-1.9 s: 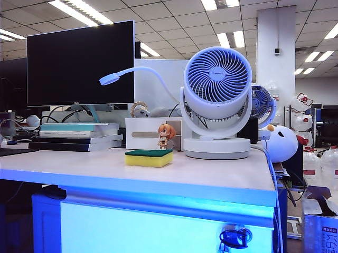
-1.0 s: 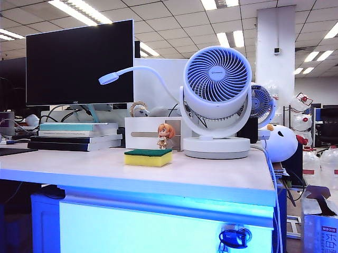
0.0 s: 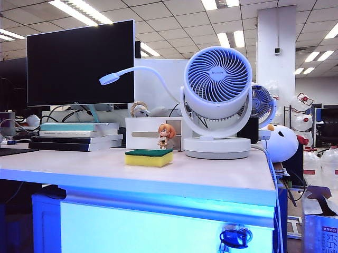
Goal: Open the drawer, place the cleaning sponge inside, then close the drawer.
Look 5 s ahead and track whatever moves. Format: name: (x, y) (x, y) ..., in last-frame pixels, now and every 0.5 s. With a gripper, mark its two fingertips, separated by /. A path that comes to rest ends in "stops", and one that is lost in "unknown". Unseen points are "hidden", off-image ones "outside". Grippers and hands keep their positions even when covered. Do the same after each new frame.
robot's right gripper: outside outside (272, 11)/(273, 13) (260, 107)/(261, 109) (291, 146)/(293, 147) (309, 158)/(310, 159) (299, 140)/(322, 180) (279, 140)/(308, 190) (267, 168)/(290, 220) (260, 162)/(281, 212) (252, 163)/(271, 212)

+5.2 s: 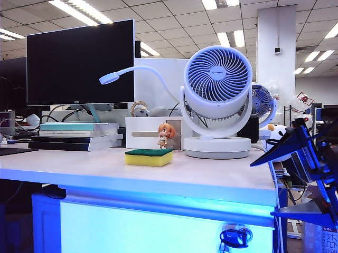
yellow and green sponge: (149, 158) (149, 158) (149, 158) (148, 158) (145, 158) (142, 158) (140, 158) (139, 158) (136, 158) (138, 158) (140, 158)
white desk drawer: (163, 224) (162, 224) (162, 224) (160, 224) (155, 225) (150, 225) (145, 226) (144, 227) (138, 228) (131, 231) (130, 232)
robot's right gripper: (251, 164)/(270, 213) (250, 163)/(269, 213) (250, 161)/(268, 212) (248, 161)/(265, 212) (243, 162)/(260, 214) (238, 163)/(256, 217) (237, 164)/(255, 219) (236, 164)/(255, 219) (229, 166)/(248, 222) (225, 174)/(247, 238) (230, 167)/(254, 235)

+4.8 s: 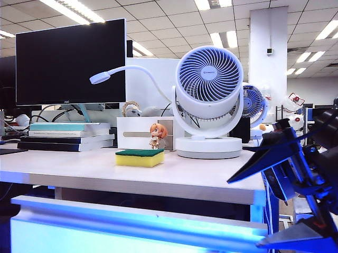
white desk drawer: (132, 231) (127, 233) (127, 233) (127, 233) (127, 233) (127, 233) (127, 233) (127, 233) (127, 233) (127, 233) (121, 237)
robot's right gripper: (228, 177)/(254, 241) (239, 188)/outside (256, 131)/(292, 171) (244, 84)/(257, 107) (213, 141)/(214, 142) (211, 167)/(212, 168) (210, 197)/(212, 197) (208, 206)/(209, 206) (207, 217)/(209, 217) (207, 224)/(209, 225) (198, 231)/(200, 231)

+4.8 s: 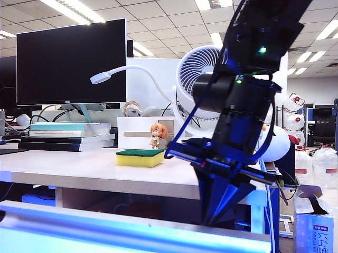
yellow and green sponge: (140, 158) (140, 158) (140, 158) (140, 158) (140, 158) (140, 158) (141, 158) (142, 158) (150, 145) (166, 145) (173, 154)
white desk drawer: (124, 235) (115, 239) (112, 241) stops
robot's right gripper: (202, 228)/(204, 228) (197, 234)/(200, 235) (191, 239)/(194, 239) (151, 151)/(153, 151) (136, 100)/(156, 100) (127, 134)/(153, 129) (121, 142)/(145, 138) (133, 157)/(149, 153) (147, 143)/(148, 143) (164, 125)/(165, 125) (170, 129)/(172, 130)

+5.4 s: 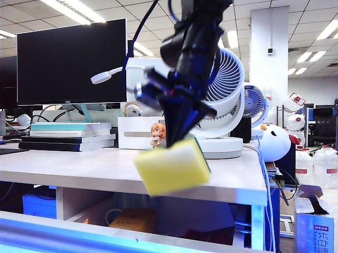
yellow and green sponge: (172, 167) (192, 211) (196, 236) (194, 245) (194, 245) (194, 245) (196, 239) hidden hidden hidden hidden
white desk drawer: (112, 241) (112, 241) (112, 241) (112, 241) (112, 241) (113, 241) (119, 238) (131, 232) (143, 228) (151, 225) (155, 225)
robot's right gripper: (169, 146)/(171, 147) (182, 194)/(184, 194) (182, 210)/(204, 211) (179, 191)/(180, 191) (27, 182)/(29, 183) (58, 248)/(61, 248) (84, 241)/(86, 240) (102, 234)/(103, 233) (124, 229)/(126, 228) (135, 212)/(136, 211) (132, 187)/(134, 186)

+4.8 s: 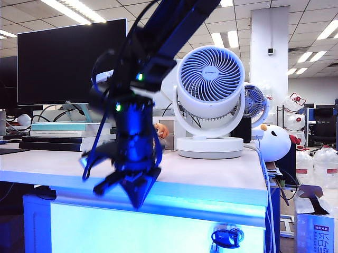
robot's right gripper: (136, 208)/(137, 207) (130, 91)/(131, 91) outside outside outside outside outside outside outside outside outside

